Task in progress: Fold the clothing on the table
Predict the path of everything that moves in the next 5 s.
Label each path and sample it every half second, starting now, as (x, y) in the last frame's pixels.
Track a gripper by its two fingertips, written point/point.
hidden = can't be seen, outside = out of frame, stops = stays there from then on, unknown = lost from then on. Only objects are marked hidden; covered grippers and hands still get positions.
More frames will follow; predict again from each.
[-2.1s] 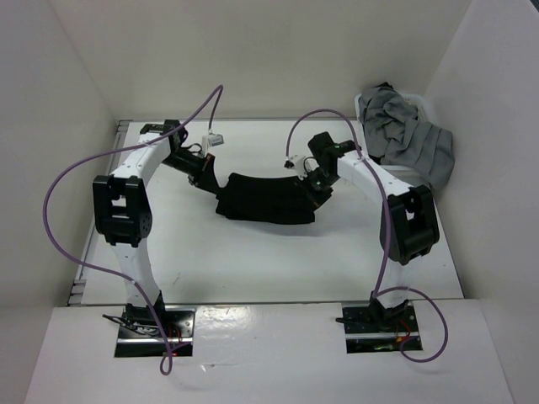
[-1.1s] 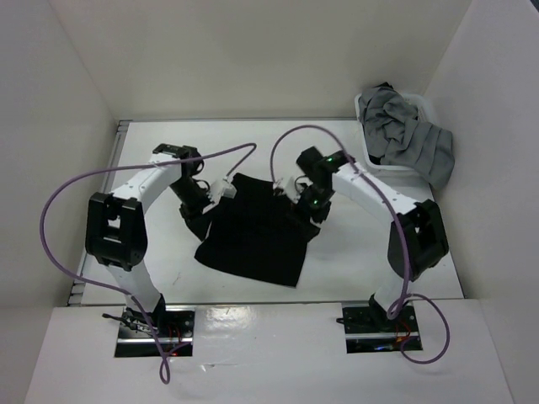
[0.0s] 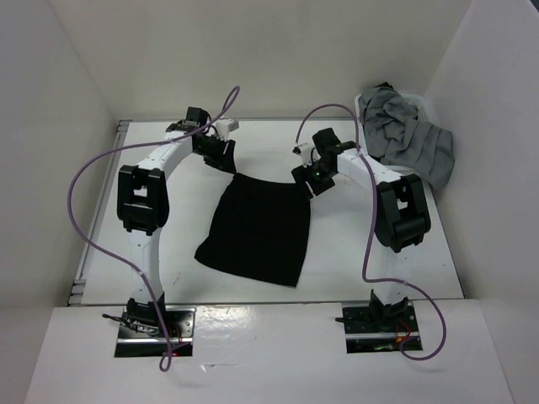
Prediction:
black skirt: (258, 231) (258, 231) (258, 231) (258, 231) (258, 231) (260, 226) (263, 216) (255, 171) (250, 208) (253, 236) (250, 225)
robot's left gripper: (229, 169)/(237, 173) (230, 178)/(238, 180) (239, 179)/(244, 181) (240, 181)/(243, 182) (241, 182)/(243, 182) (242, 183)/(242, 183) (237, 172)/(237, 172) (217, 141)/(217, 141) (190, 176)/(190, 176) (193, 202)/(193, 202) (212, 189)/(212, 189)
robot's right gripper: (301, 202)/(314, 195) (301, 200)/(315, 193) (302, 196)/(315, 190) (303, 199)/(315, 194) (309, 194)/(320, 191) (308, 193)/(310, 193) (310, 181)/(310, 181) (297, 149)/(297, 149) (310, 166)/(310, 166) (313, 200)/(313, 200) (293, 192)/(293, 192)

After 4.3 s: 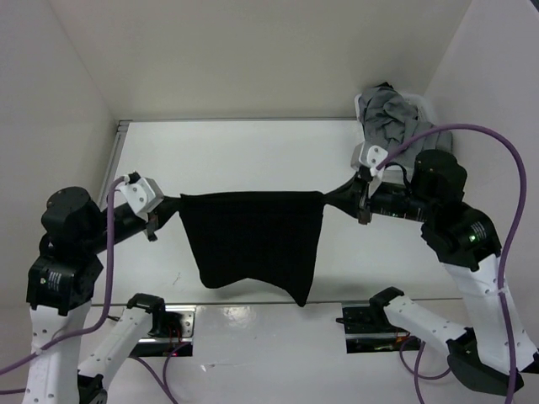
black skirt: (254, 240) (251, 229) (247, 217) (246, 212) (248, 214) (248, 214) (248, 214) (248, 214) (250, 212) (254, 209) (259, 206)
robot's left gripper: (186, 198)/(186, 198) (208, 197)/(208, 197) (215, 166)/(215, 166) (216, 164)/(217, 165) (183, 150)/(203, 155) (150, 159)/(177, 161) (149, 180)/(176, 180) stops
robot's right gripper: (321, 195)/(321, 195) (298, 198)/(298, 198) (289, 174)/(289, 174) (291, 166)/(291, 165) (287, 156)/(302, 148) (255, 198)/(275, 186) (246, 207)/(269, 199) (234, 210)/(258, 205) (236, 208)/(261, 203) (242, 203)/(267, 199) (249, 198)/(274, 195)

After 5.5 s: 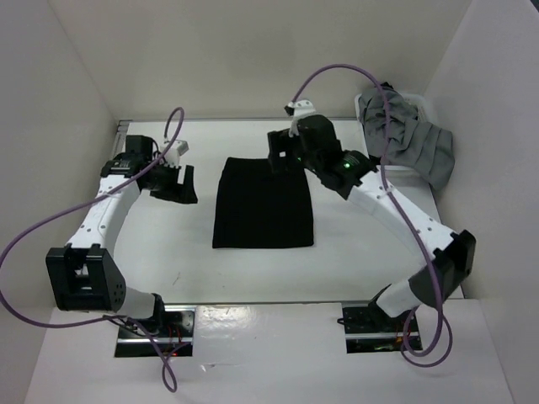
black skirt: (264, 204) (264, 204) (264, 204) (264, 204) (264, 204) (264, 204) (264, 204) (264, 204) (265, 205) (264, 204) (256, 192)
robot's left gripper: (177, 196)/(197, 200) (188, 193)/(207, 197) (206, 163)/(218, 165) (215, 160)/(227, 162) (224, 162)/(233, 164) (230, 164)/(236, 166) (230, 165)/(237, 167) (231, 166)/(237, 168) (230, 167)/(236, 169) (232, 169)/(232, 169) (223, 145)/(223, 145)
robot's right gripper: (269, 159)/(295, 151) (303, 182)/(320, 175) (305, 171)/(318, 168) (298, 164)/(310, 161) (296, 165)/(307, 162) (295, 162)/(306, 159) (292, 159)/(300, 156) (296, 157)/(303, 155) (295, 159)/(300, 157) (297, 159)/(297, 159) (298, 155)/(298, 155)

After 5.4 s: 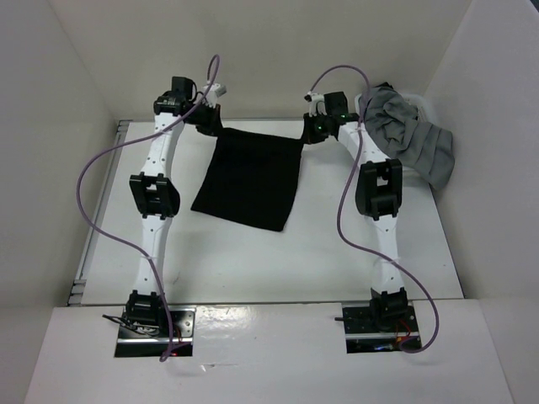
black skirt: (252, 178) (261, 179) (252, 174) (255, 185) (250, 190) (246, 191) (243, 190) (234, 192) (238, 203) (242, 210) (244, 210)
robot's left gripper: (225, 135)/(225, 135) (235, 145)/(235, 145) (227, 131)/(227, 131) (216, 160)/(216, 160) (206, 170)/(206, 170) (203, 145)/(203, 145) (204, 144)/(204, 144) (194, 157)/(194, 157) (191, 181)/(193, 183) (170, 183)/(176, 188) (170, 187)/(178, 193)
robot's right gripper: (301, 142)/(301, 142) (311, 135)/(311, 135) (309, 139)/(309, 139) (304, 143)/(304, 143) (294, 161)/(294, 161) (293, 162)/(293, 162) (294, 157)/(294, 157) (282, 168)/(282, 168) (278, 187)/(278, 187) (274, 221)/(274, 219) (277, 258)/(277, 236)

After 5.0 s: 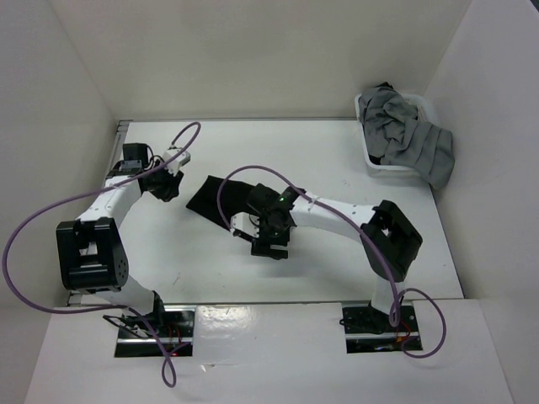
robot's left gripper: (171, 187)/(178, 194) (140, 172)/(166, 181) (132, 178)/(161, 182) (133, 184)/(162, 187) (134, 185)/(163, 188) (134, 185)/(163, 188) (135, 186)/(164, 189) (135, 186)/(164, 189) (135, 186)/(164, 189) (133, 187)/(162, 190) (119, 191)/(149, 191)
robot's right gripper: (277, 258)/(277, 234) (247, 206)/(257, 182) (234, 210)/(243, 192) (227, 194)/(236, 179) (230, 199)/(238, 186) (227, 195)/(232, 187) (224, 193)/(224, 193) (219, 184)/(219, 184) (196, 207)/(200, 196) (248, 214)/(255, 202) (249, 221)/(255, 212)

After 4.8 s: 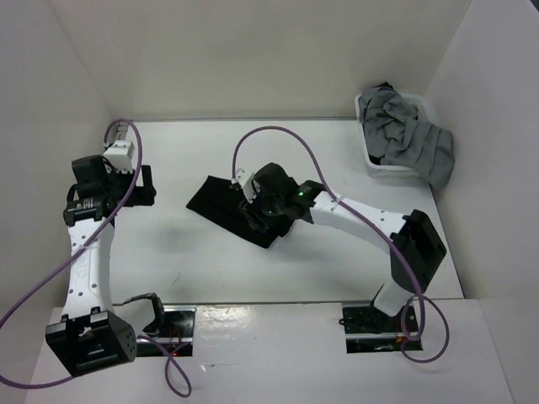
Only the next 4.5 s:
black skirt: (244, 210) (244, 210) (244, 210) (244, 210) (244, 210) (244, 210) (244, 210) (242, 212) (236, 219) (233, 222)
robot's right gripper: (251, 225)/(258, 216) (243, 218)/(249, 209) (233, 209)/(238, 202) (230, 202)/(236, 194) (228, 192)/(233, 185) (229, 200)/(234, 193) (231, 200)/(231, 200) (229, 200)/(229, 200) (209, 236)/(211, 229) (224, 216)/(229, 203)

